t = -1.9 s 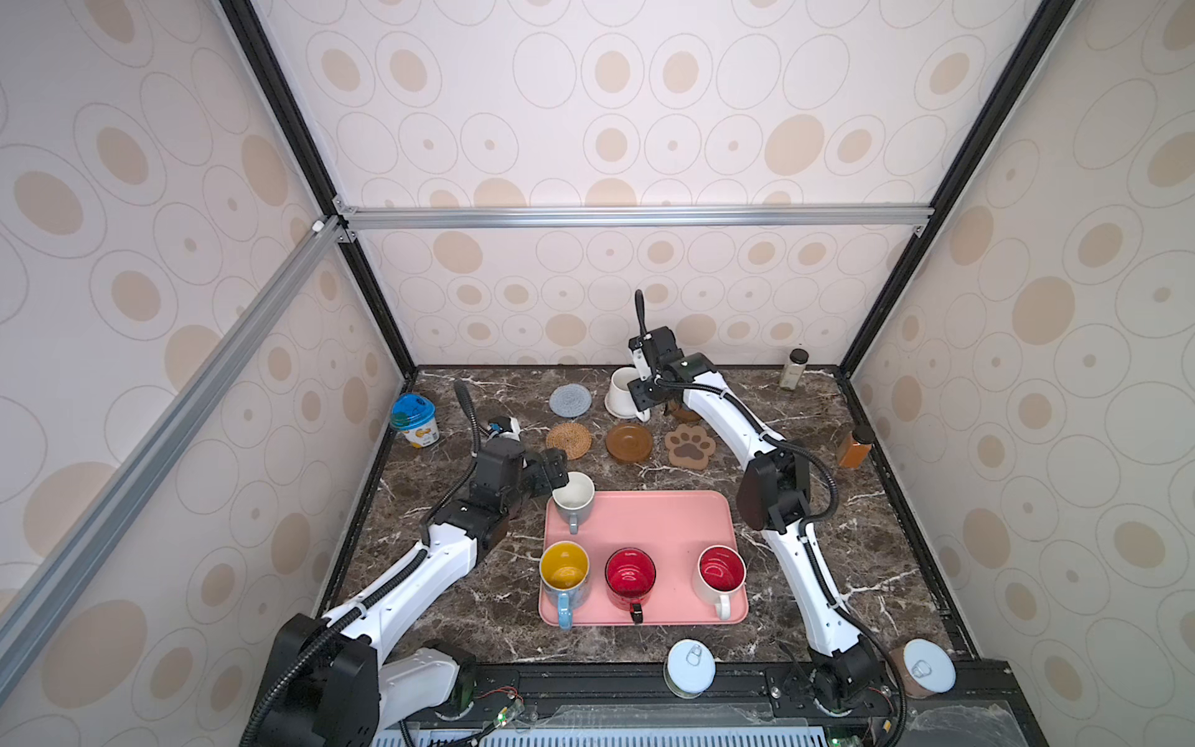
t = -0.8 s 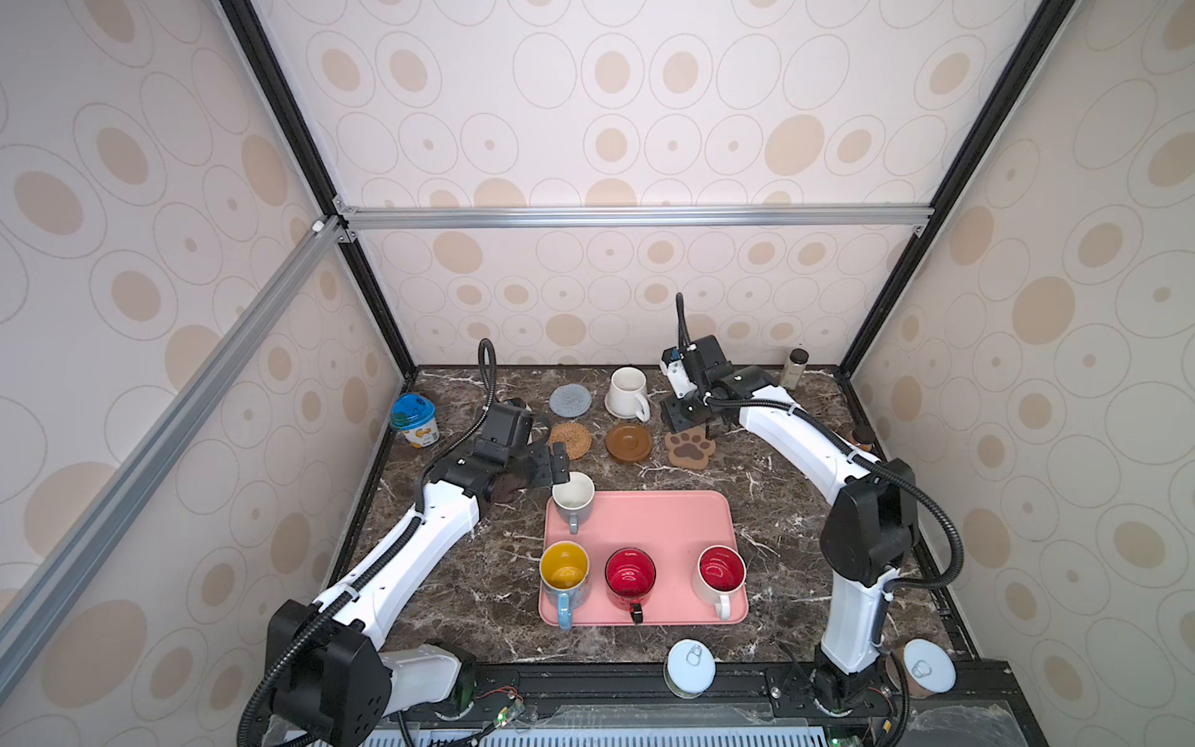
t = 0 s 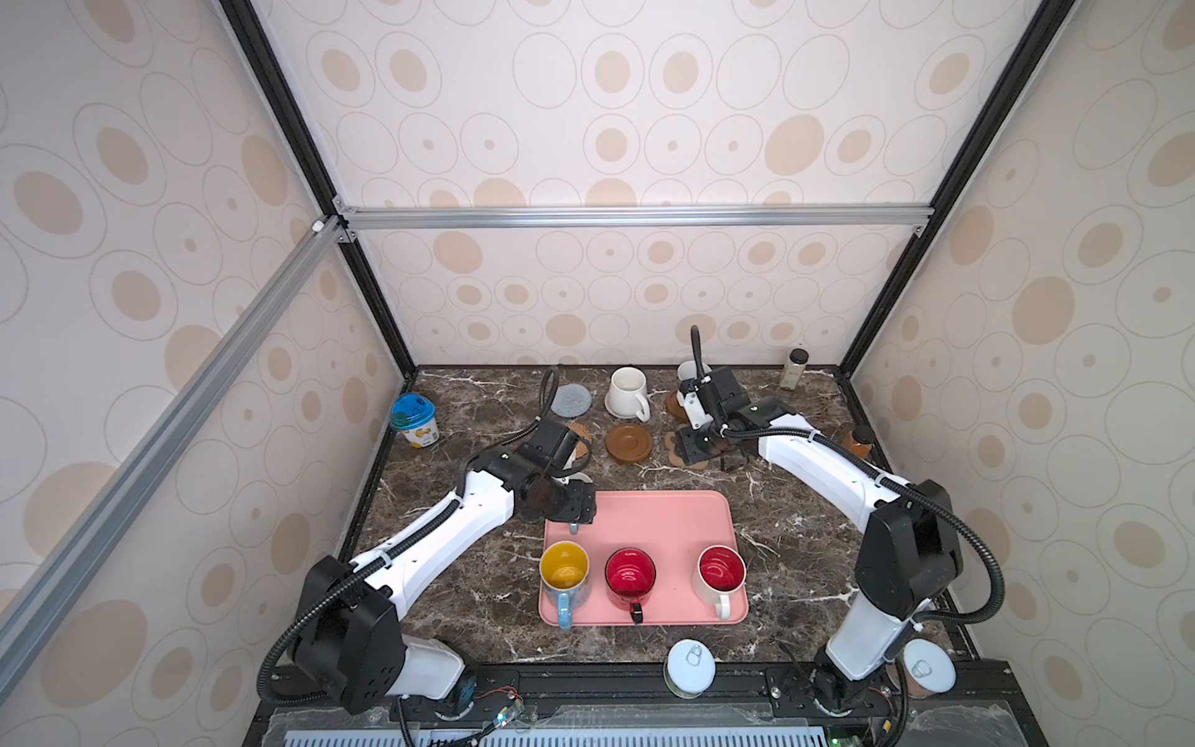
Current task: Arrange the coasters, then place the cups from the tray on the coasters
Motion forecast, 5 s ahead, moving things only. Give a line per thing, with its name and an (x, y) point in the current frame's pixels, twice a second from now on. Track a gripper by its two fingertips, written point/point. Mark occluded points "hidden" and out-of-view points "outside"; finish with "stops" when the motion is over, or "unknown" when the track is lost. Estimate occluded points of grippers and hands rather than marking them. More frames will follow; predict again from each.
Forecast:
grey mug with white interior: (573, 499) (574, 497) (578, 488) (575, 489) (575, 489) (575, 488) (576, 480) (581, 451) (581, 409) (573, 384) (575, 381)
robot's left gripper: (555, 511)/(595, 513) (561, 527)/(592, 528) (555, 527)/(584, 526) (561, 527)/(582, 526) (569, 526)/(579, 526) (572, 524)/(579, 523) (572, 518)/(579, 517) (588, 487)/(595, 485) (580, 437)/(586, 435) (567, 403)/(572, 401) (570, 398)/(575, 396)
robot's right gripper: (677, 448)/(698, 442) (678, 449)/(698, 445) (678, 450)/(698, 445) (679, 451)/(698, 447) (680, 453)/(698, 449) (680, 454)/(698, 450) (679, 455)/(697, 451) (681, 458)/(699, 454) (690, 462)/(708, 458) (693, 467)/(711, 462) (697, 469)/(715, 464)

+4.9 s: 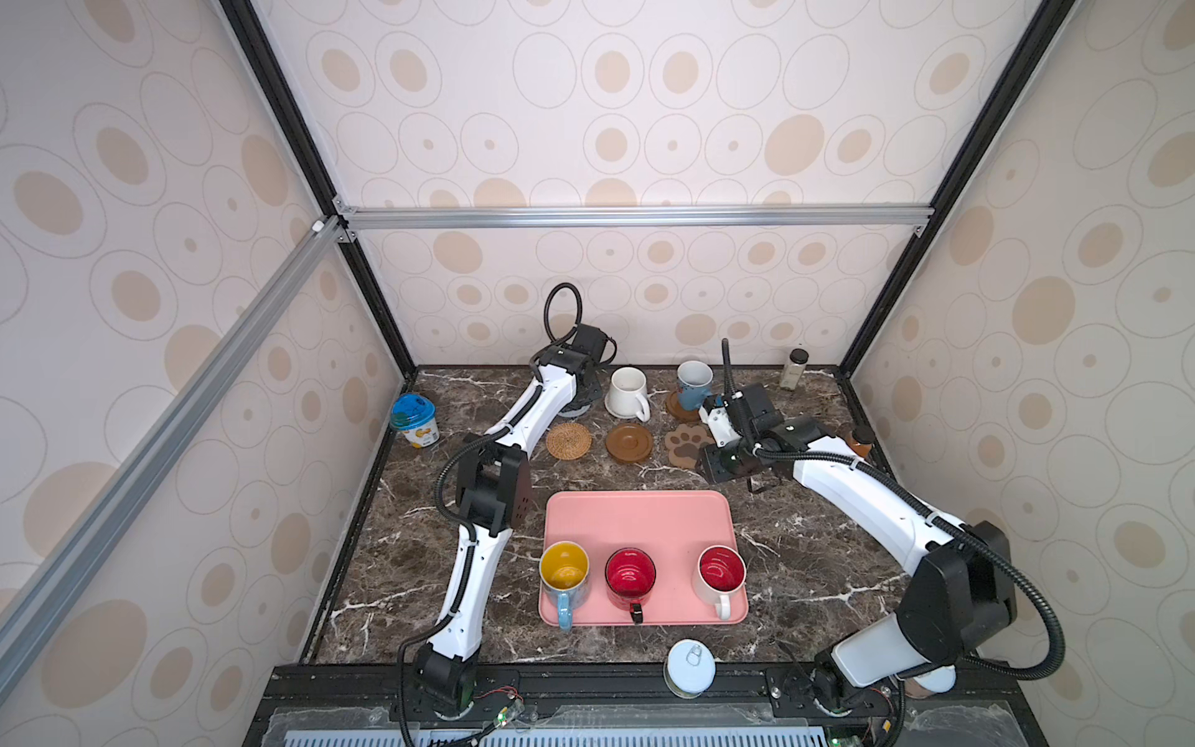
robot's left gripper: (571, 398)/(576, 396) (567, 399)/(573, 397) (570, 404)/(575, 402) (572, 401)/(578, 399) (570, 401)/(581, 397) (571, 398)/(585, 393) (578, 397)/(593, 391) (580, 400)/(599, 391) (566, 405)/(592, 392) (548, 411)/(580, 402) (537, 417)/(573, 409)
robot's right gripper: (697, 468)/(715, 463) (698, 473)/(716, 469) (698, 473)/(716, 470) (698, 473)/(716, 470) (698, 473)/(716, 470) (699, 473)/(717, 470) (700, 473)/(718, 471) (703, 473)/(721, 471) (713, 475)/(733, 472) (726, 487)/(747, 487) (732, 541)/(754, 544)

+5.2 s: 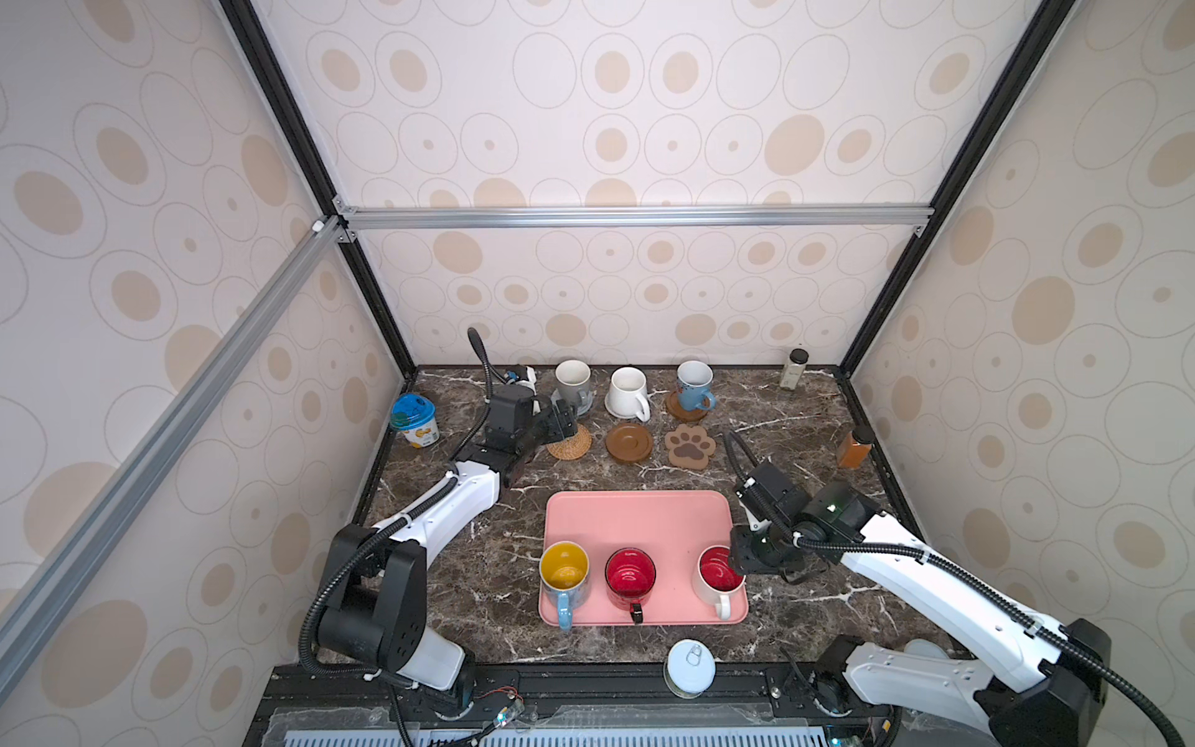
white mug with red interior: (719, 577) (719, 577) (719, 577) (720, 572) (719, 567) (714, 547) (707, 509) (699, 471) (693, 439) stops
robot's left gripper: (537, 414)/(574, 405) (536, 417)/(572, 407) (536, 418)/(572, 409) (535, 422)/(571, 412) (534, 422)/(570, 412) (534, 424)/(570, 414) (532, 425)/(568, 414) (528, 428)/(564, 417) (524, 431)/(561, 420) stops
robot's right gripper: (726, 562)/(749, 563) (717, 589)/(740, 590) (711, 600)/(731, 600) (716, 599)/(727, 599) (714, 592)/(722, 592) (710, 582)/(717, 581) (710, 545)/(716, 544) (702, 496)/(708, 495) (703, 459)/(708, 457) (703, 446)/(708, 444) (701, 446)/(706, 444)

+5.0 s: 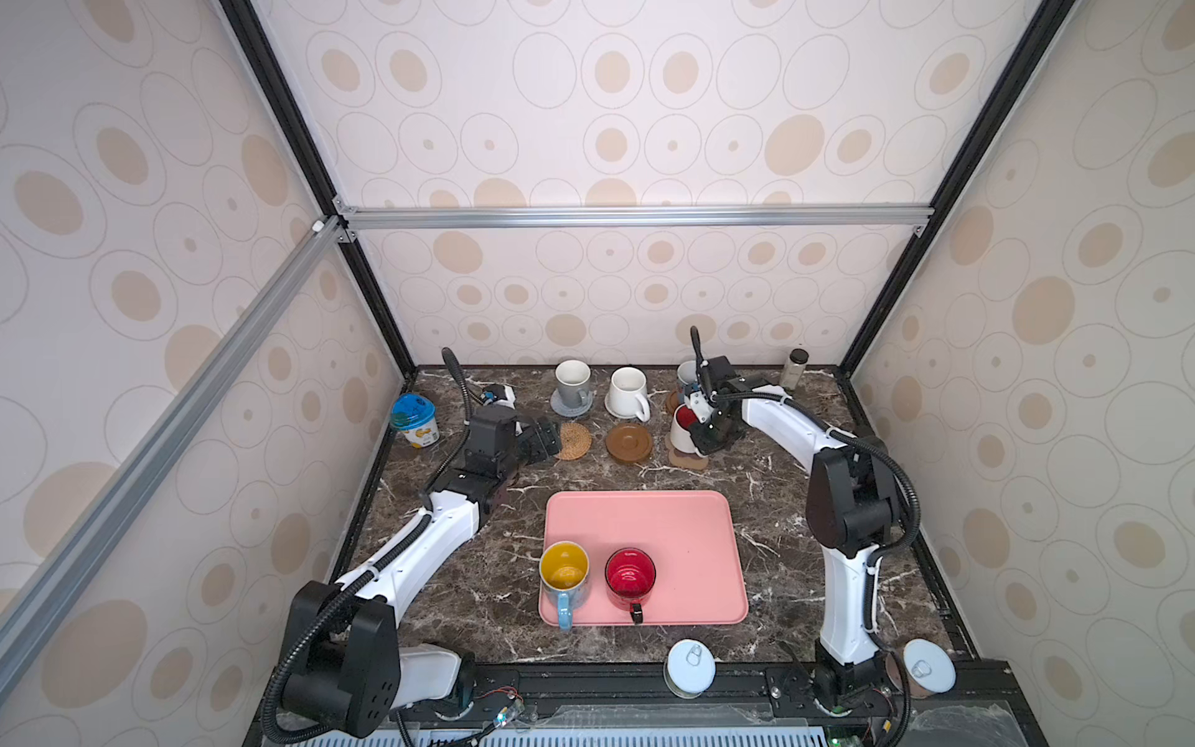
robot's right gripper: (701, 446)/(706, 444) (702, 447)/(707, 445) (702, 447)/(707, 445) (703, 451)/(708, 450) (703, 451)/(708, 449) (702, 451)/(712, 448) (707, 445)/(719, 441) (719, 436)/(733, 432) (702, 475)/(719, 472) (673, 543)/(691, 538) (644, 586)/(664, 576)

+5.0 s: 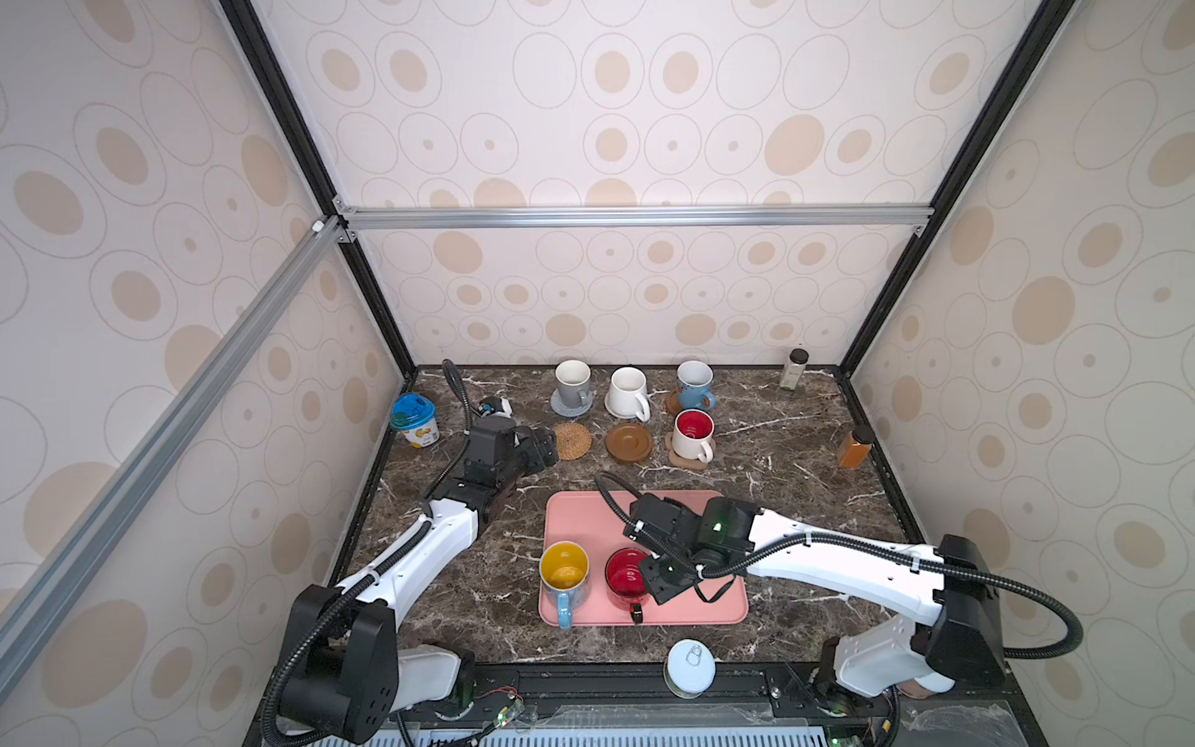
red mug with black handle: (631, 579) (631, 579) hidden hidden hidden hidden (633, 567) (634, 565) (635, 564) (637, 555) (640, 545)
robot's right gripper: (642, 588)/(662, 578) (631, 605)/(650, 591) (626, 623)/(644, 608) (626, 624)/(645, 610) (637, 617)/(656, 607) (639, 601)/(657, 593) (641, 601)/(656, 594) (646, 598)/(651, 595) (647, 596)/(652, 593) (648, 588)/(654, 585) (653, 579)/(658, 577)

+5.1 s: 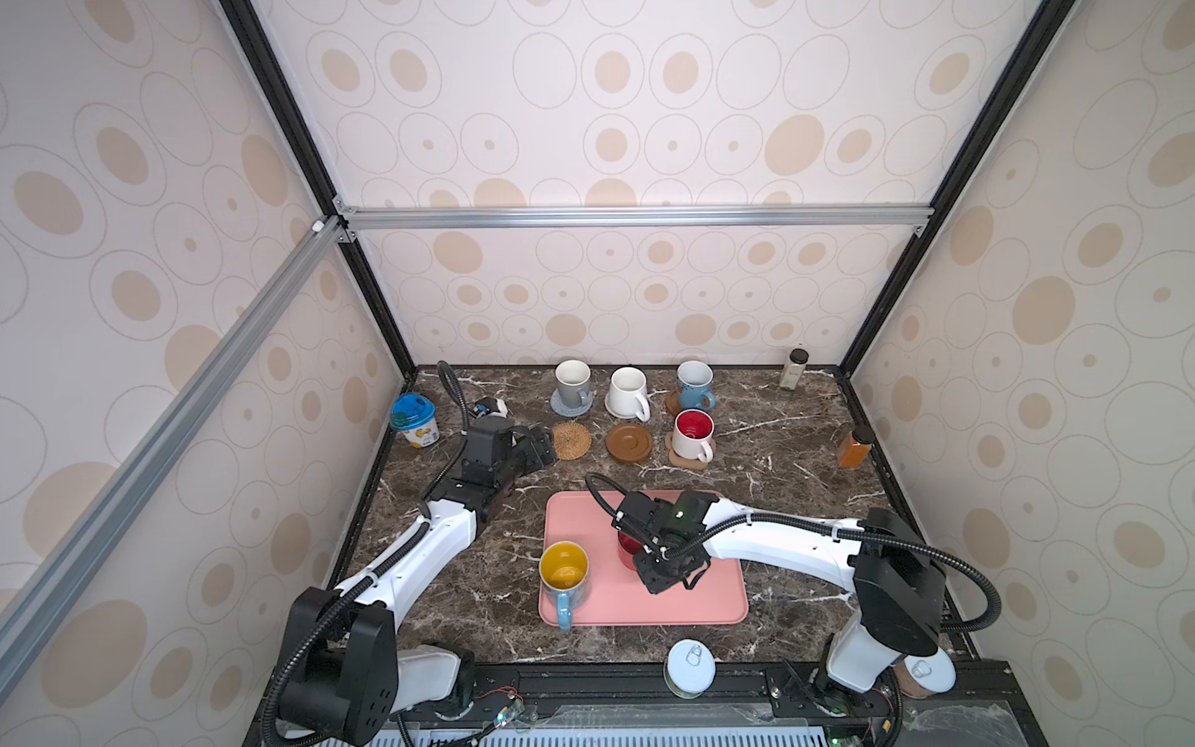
red mug with black handle: (640, 543) (642, 534) (640, 497) (635, 476) (637, 448) (635, 435) stops
robot's right gripper: (653, 578)/(659, 576) (655, 565)/(660, 562) (650, 526)/(655, 524) (643, 503)/(648, 501) (647, 476)/(652, 474) (648, 462)/(652, 460) stops

